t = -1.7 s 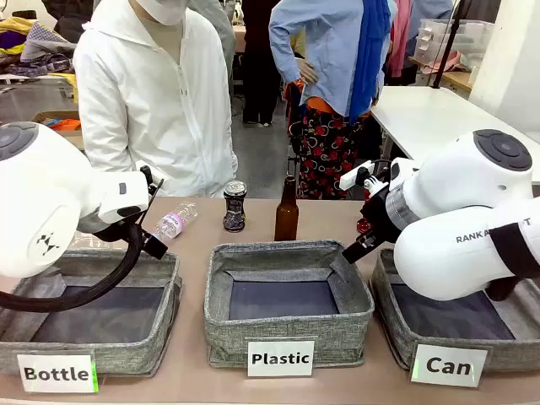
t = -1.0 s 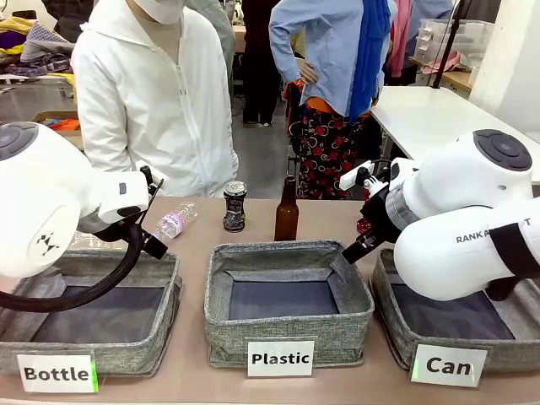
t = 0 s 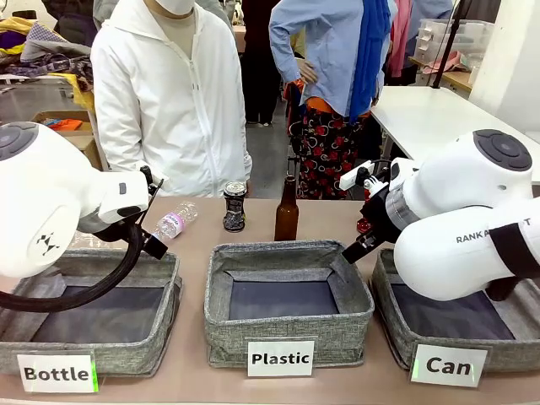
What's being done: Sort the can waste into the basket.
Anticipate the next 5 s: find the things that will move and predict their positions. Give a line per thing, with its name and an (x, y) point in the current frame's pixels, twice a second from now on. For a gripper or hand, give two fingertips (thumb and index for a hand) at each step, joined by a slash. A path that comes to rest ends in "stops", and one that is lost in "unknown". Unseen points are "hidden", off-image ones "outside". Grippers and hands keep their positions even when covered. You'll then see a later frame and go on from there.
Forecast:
brown glass bottle: (417, 224) (417, 224) (417, 224) (417, 224) (417, 224) (417, 224) (417, 224) (417, 224) (396, 207) (343, 165) (235, 151)
hand on the left: outside outside outside outside outside outside outside outside outside (205, 181)/(212, 192) (212, 147)/(219, 169)
hand on the right: (246, 192)/(246, 200) (249, 192)/(248, 200) (252, 192)/(251, 201) (253, 193)/(252, 201) (255, 193)/(255, 201) (284, 188)/(288, 195) (353, 187)/(367, 190) (395, 205)/(419, 201) (375, 201)/(397, 200) (321, 160)/(337, 171) (234, 142)/(240, 163)
robot's left gripper: (162, 255)/(132, 236) (190, 233)/(158, 217) (136, 171)/(121, 177) outside outside outside outside (128, 170)/(102, 174) (141, 184)/(113, 182) (161, 199)/(148, 188) (171, 188)/(174, 172)
robot's right gripper: (372, 235)/(344, 255) (374, 217)/(344, 234) (417, 181)/(393, 168) outside outside outside stops

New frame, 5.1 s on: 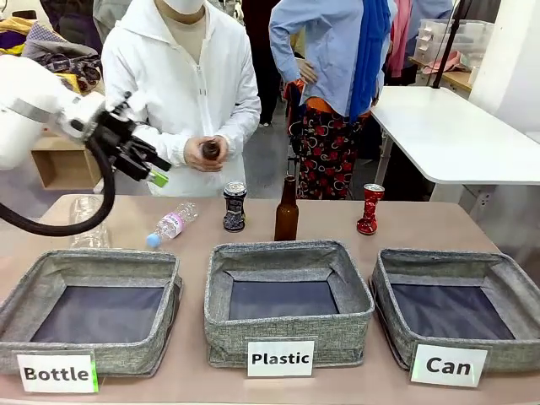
brown glass bottle: (210, 150) (162, 176) (139, 259) (129, 309) (139, 310) (141, 310) stops
hand on the left: (213, 138)/(220, 164) (172, 163)/(156, 190) (144, 235)/(117, 259) (152, 234)/(131, 252) (200, 146)/(207, 155) (198, 148)/(205, 157) (196, 150)/(202, 159) (147, 171)/(142, 183) (110, 194)/(92, 206) (110, 210)/(77, 220) (109, 207)/(71, 213)
hand on the right: (214, 140)/(219, 163) (209, 158)/(210, 175) (216, 157)/(218, 173) (220, 157)/(223, 172) outside outside outside outside (246, 193)/(246, 201) stops
robot's left gripper: (161, 183)/(167, 167) (20, 158)/(29, 140) outside outside outside (107, 179)/(94, 160) (166, 206)/(168, 183) (188, 214)/(199, 191) (168, 204)/(180, 179) (31, 235)/(73, 192) outside

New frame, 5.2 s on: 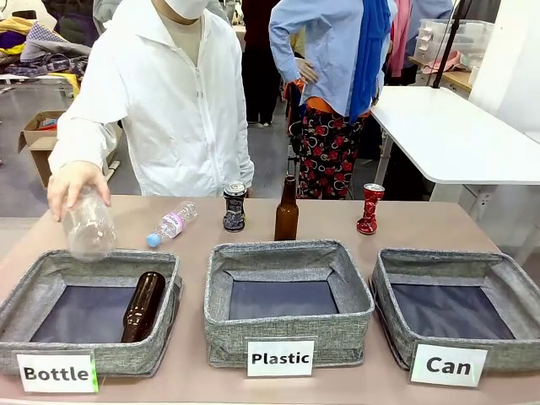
large clear plastic bottle: (88, 222) (220, 234) (279, 279) (285, 295) stops
hand on the left: (109, 204)/(69, 208) (220, 219)/(194, 236) (278, 237)/(265, 255) (262, 205)/(261, 220) outside outside outside outside outside outside outside
hand on the right: (247, 194)/(247, 202) outside outside outside outside outside outside outside (251, 193)/(255, 198) (264, 182)/(271, 187) (285, 177)/(300, 190)
robot's left gripper: outside outside outside outside (104, 182)/(118, 154) (164, 195)/(174, 176) (183, 203)/(192, 187) (201, 211)/(206, 195) (217, 215)/(220, 199) (228, 213)/(230, 198) (234, 214)/(236, 199)

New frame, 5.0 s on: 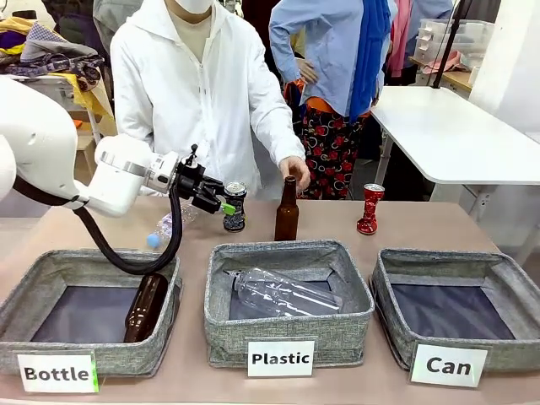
brown glass bottle: (287, 214) (287, 214) (268, 195) (249, 175) (229, 155) (208, 158) (145, 211) (100, 291) (114, 302) (113, 304) (108, 304)
dented black can: (235, 207) (235, 207) (178, 200) (121, 193) (64, 186) (71, 186) (33, 163) hidden hidden hidden (251, 159)
hand on the left: outside outside outside outside (216, 150)/(228, 167) (202, 145)/(205, 169) (153, 186)/(131, 211) (119, 253)/(85, 273) (127, 222)/(111, 234) (203, 156)/(208, 165) (198, 152)/(204, 162)
hand on the right: (285, 177)/(300, 190) (279, 193)/(294, 208) (266, 178)/(273, 192) (252, 162)/(252, 177) (239, 147)/(231, 161) (237, 154)/(233, 169) (246, 190)/(250, 195) (242, 186)/(242, 193) (241, 189)/(241, 196) (237, 191)/(238, 198) (236, 193)/(239, 199)
robot's left gripper: (234, 214)/(236, 199) (239, 213)/(242, 202) (236, 207)/(239, 200) (191, 190)/(197, 181) (78, 193)/(89, 183) (83, 193)/(93, 183) (3, 163)/(18, 151) outside outside (19, 152)/(32, 140) (272, 159)/(274, 148)

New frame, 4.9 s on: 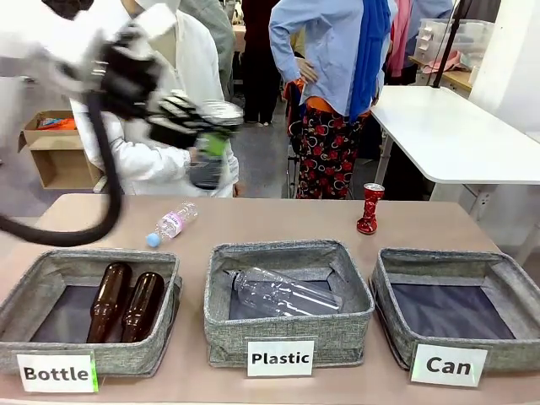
dented black can: (213, 146) (403, 212) (436, 232) (447, 261) (449, 276) (464, 318) (466, 305) (467, 300) stops
small plastic bottle with blue cap: (173, 224) (173, 224) (173, 224) (173, 224) (173, 224) (173, 221) (176, 207) (197, 205) (241, 256) (260, 304) (262, 314)
hand on the left: (198, 152)/(204, 162) outside outside outside outside (163, 222)/(153, 234) (162, 200)/(158, 214) (173, 200)/(178, 213) (212, 242)/(220, 257) outside outside
hand on the right: (235, 192)/(237, 199) (240, 194)/(245, 200) (236, 194)/(239, 201) outside outside outside (246, 195)/(248, 201) outside outside outside (235, 194)/(238, 200)
robot's left gripper: (234, 152)/(237, 141) (405, 217)/(411, 207) (452, 261)/(457, 249) (456, 270)/(460, 259) (452, 283)/(463, 260) (455, 272)/(470, 244) (452, 270)/(467, 242) (487, 236)/(491, 206) (503, 228)/(492, 192) (499, 232)/(488, 196) (456, 220)/(440, 196)

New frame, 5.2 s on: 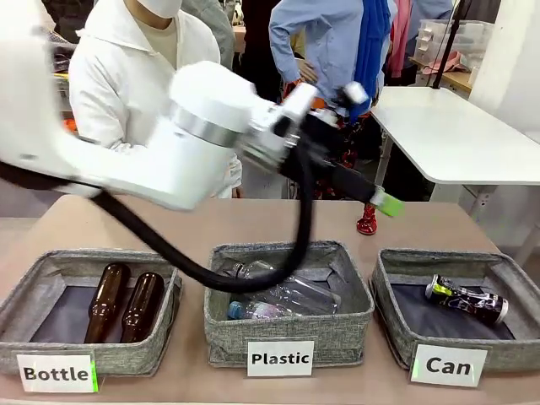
robot's left gripper: (400, 211)/(385, 201) (232, 159)/(236, 174) (84, 149)/(101, 179) (72, 154)/(89, 183) stops
robot's right gripper: outside (535, 201)/(525, 174) (446, 178)/(460, 138) (446, 178)/(460, 137) (447, 178)/(462, 138) (442, 188)/(446, 163) (450, 211)/(437, 217) (450, 212)/(438, 218) (452, 171)/(441, 181) (425, 185)/(420, 196) (401, 208)/(401, 220)

